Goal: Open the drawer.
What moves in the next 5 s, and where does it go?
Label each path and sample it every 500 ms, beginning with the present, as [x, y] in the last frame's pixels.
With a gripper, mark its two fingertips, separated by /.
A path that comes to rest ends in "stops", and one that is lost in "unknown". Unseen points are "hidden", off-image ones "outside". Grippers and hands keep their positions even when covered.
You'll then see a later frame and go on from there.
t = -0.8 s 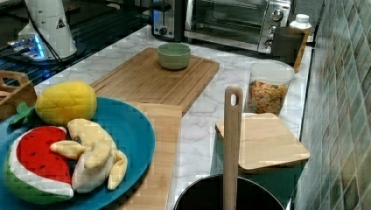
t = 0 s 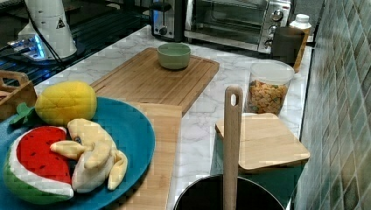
black robot gripper: outside outside [152, 21]/[161, 13] [136, 45]/[147, 33] [125, 62]/[137, 49] [116, 78]/[128, 64] [107, 91]/[121, 77] [100, 97]/[116, 86] [96, 105]/[113, 96] [94, 111]/[111, 104] [95, 104]/[115, 98]

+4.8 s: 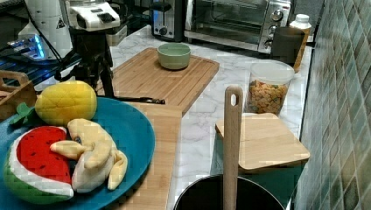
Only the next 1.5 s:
wooden drawer: [90, 126] [93, 116] [99, 104] [104, 92]
black robot gripper: [93, 108]/[111, 102] [99, 98]/[121, 92] [108, 86]/[129, 80] [118, 71]/[135, 67]

